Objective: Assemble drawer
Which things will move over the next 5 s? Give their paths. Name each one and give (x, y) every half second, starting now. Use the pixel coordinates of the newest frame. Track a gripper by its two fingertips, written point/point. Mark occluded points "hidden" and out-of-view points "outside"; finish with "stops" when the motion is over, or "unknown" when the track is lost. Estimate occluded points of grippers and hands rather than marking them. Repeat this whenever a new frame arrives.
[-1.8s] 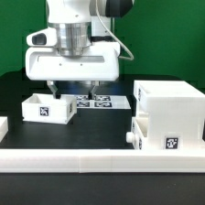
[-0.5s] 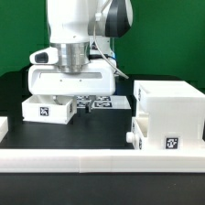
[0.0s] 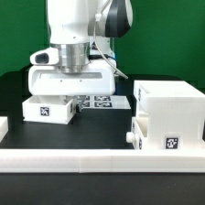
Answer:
white drawer with knob and tags: (50, 108) (53, 108) (74, 101) (78, 101) (88, 102) (96, 102) (102, 104) (106, 106) (108, 110) (111, 112) (112, 113)
gripper: (71, 112)/(75, 112) (78, 110)/(79, 110) (96, 101)/(97, 101) (96, 101)/(98, 101) (97, 100)/(98, 99) (94, 100)/(94, 100) (92, 103)/(92, 102) (95, 106)/(95, 105) (94, 107)/(94, 106) (96, 110)/(96, 109) (97, 110)/(97, 110)

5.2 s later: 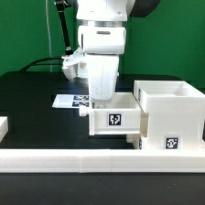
white drawer with knob and tags: (114, 113) (115, 115) (117, 116) (119, 116) (120, 117) (122, 117) (125, 117) (127, 117) stops
gripper: (98, 111)/(98, 110) (99, 113)/(99, 113) (99, 114)/(99, 113) (103, 113)/(103, 112) (104, 114)/(103, 113) (103, 114)/(103, 113) (109, 114)/(109, 113) (109, 114)/(109, 113) (113, 112)/(110, 103) (101, 88)/(98, 80) (84, 85)/(82, 78)

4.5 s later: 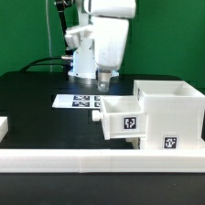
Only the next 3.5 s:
white drawer with knob and tags: (127, 117) (127, 117) (127, 117) (127, 117) (127, 117) (145, 116) (163, 116) (163, 116)
gripper: (101, 88)/(98, 80) (84, 85)/(82, 78) (67, 119)/(65, 106) (77, 125)/(77, 113) (92, 127)/(91, 116) (115, 126)/(111, 115) (134, 125)/(128, 113) (118, 124)/(115, 112)

